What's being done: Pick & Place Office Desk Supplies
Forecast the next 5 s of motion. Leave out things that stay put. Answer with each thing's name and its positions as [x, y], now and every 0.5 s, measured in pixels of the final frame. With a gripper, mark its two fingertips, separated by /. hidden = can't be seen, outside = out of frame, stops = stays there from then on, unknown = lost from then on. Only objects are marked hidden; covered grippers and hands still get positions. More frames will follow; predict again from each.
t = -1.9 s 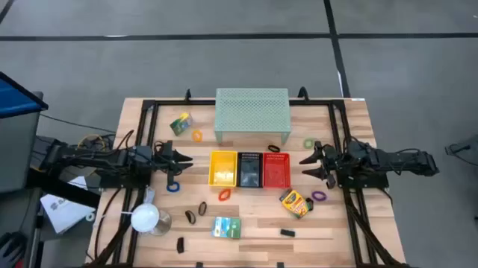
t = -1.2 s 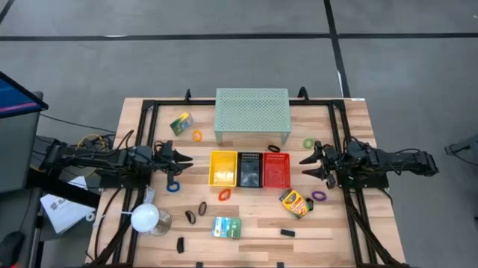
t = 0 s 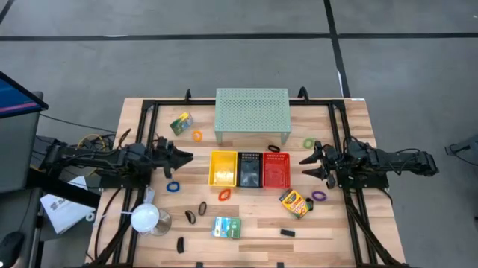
robot's left gripper: [194, 155]/[194, 158] [194, 162]/[193, 162] [195, 153]/[194, 152] [195, 162]/[193, 161] [218, 152]/[218, 153] [204, 93]/[209, 98] [183, 78]/[192, 86] [175, 111]/[182, 117] [176, 118]/[183, 124] [177, 120]/[183, 126] [178, 123]/[185, 129]
robot's right gripper: [302, 172]/[299, 163] [302, 172]/[299, 163] [302, 171]/[299, 163] [325, 145]/[322, 136] [350, 127]/[341, 121] [348, 121]/[341, 115] [335, 122]/[329, 116] [333, 122]/[327, 117] [332, 123]/[326, 118] [328, 124]/[322, 119] [326, 125]/[320, 120]

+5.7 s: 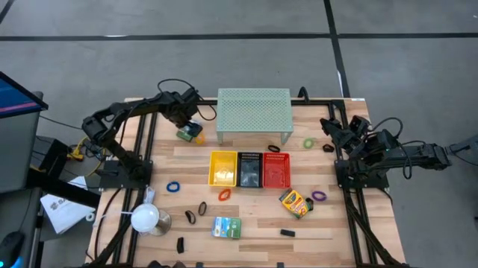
robot's left gripper: [184, 126]/[195, 134] [183, 123]/[197, 132] [179, 134]/[193, 142] [181, 133]/[194, 140] [183, 134]/[191, 138] [180, 127]/[192, 134] [183, 130]/[195, 138] [184, 131]/[196, 139] [183, 130]/[195, 138] [182, 133]/[193, 140] [182, 135]/[185, 142]

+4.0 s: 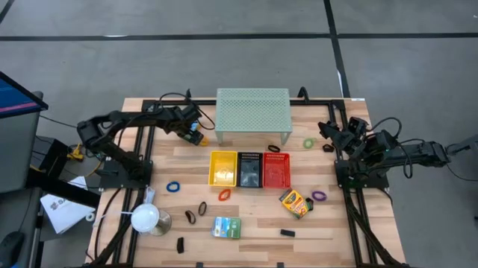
robot's left gripper: [183, 130]/[195, 138] [182, 133]/[193, 140] [182, 135]/[185, 142] [188, 128]/[188, 144] [187, 131]/[186, 146] [188, 132]/[187, 147] [189, 132]/[189, 144] [189, 135]/[189, 140] [191, 135]/[191, 135] [191, 127]/[192, 128] [188, 124]/[195, 126]

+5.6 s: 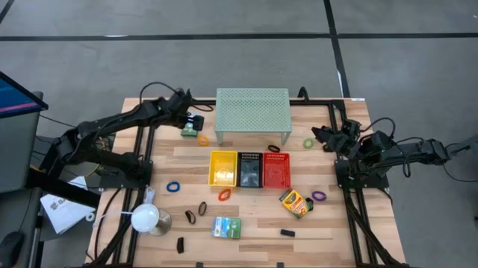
robot's left gripper: [187, 121]/[202, 123] [182, 124]/[199, 126] [187, 130]/[204, 132] [184, 122]/[201, 124] [182, 123]/[199, 125] [183, 124]/[199, 127] [183, 125]/[200, 127] [184, 127]/[201, 130] [181, 127]/[197, 130] [176, 124]/[192, 128] [175, 125]/[192, 129]

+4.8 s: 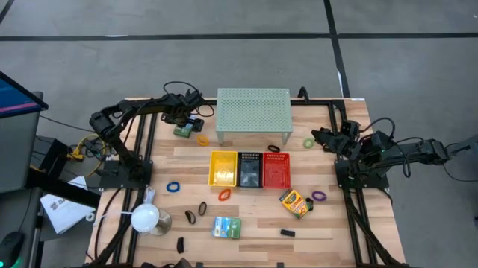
green, blue and yellow crayon box: [185, 126] [184, 126] [183, 126] [184, 125] [184, 125] [185, 125] [187, 125] [191, 122] [199, 124] [214, 141] [219, 163]
robot's left gripper: [176, 124]/[193, 128] [172, 131]/[189, 135] [174, 133]/[190, 137] [175, 131]/[191, 135] [175, 132]/[190, 135] [176, 132]/[191, 135] [179, 135]/[193, 137] [184, 128]/[197, 129] [190, 133]/[201, 133] [206, 150]/[212, 151] [213, 170]/[212, 172]
robot's right gripper: [319, 135]/[311, 131] [319, 138]/[311, 135] [319, 140]/[311, 136] [319, 140]/[311, 136] [319, 140]/[311, 136] [319, 140]/[311, 136] [319, 140]/[311, 136] [319, 139]/[311, 135] [322, 139]/[316, 131] [293, 153]/[290, 140] [265, 155]/[261, 142]

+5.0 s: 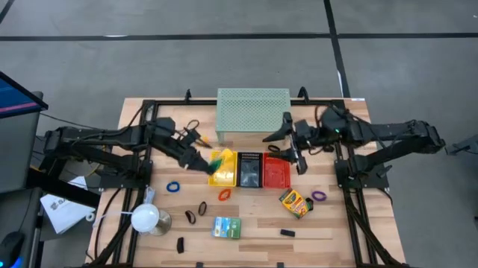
green, blue and yellow crayon box: [219, 163] [217, 170] [214, 176] [214, 176] [214, 176] [214, 177] [212, 177] [212, 178] [232, 175] [256, 170] [270, 166]
robot's left gripper: [213, 170]/[212, 172] [209, 184]/[207, 186] [208, 185]/[204, 186] [208, 186]/[204, 186] [207, 187]/[203, 187] [207, 187]/[203, 187] [206, 187]/[201, 187] [191, 188]/[186, 188] [190, 188]/[186, 191] [193, 184]/[188, 190] [196, 183]/[193, 190]
robot's right gripper: [265, 155]/[261, 142] [245, 168]/[237, 150] [235, 175]/[226, 157] [229, 179]/[218, 161] [222, 182]/[212, 166] [222, 181]/[215, 171] [221, 181]/[217, 175] [225, 178]/[220, 172] [240, 173]/[236, 167] [273, 169]/[271, 163] [284, 164]/[284, 159]

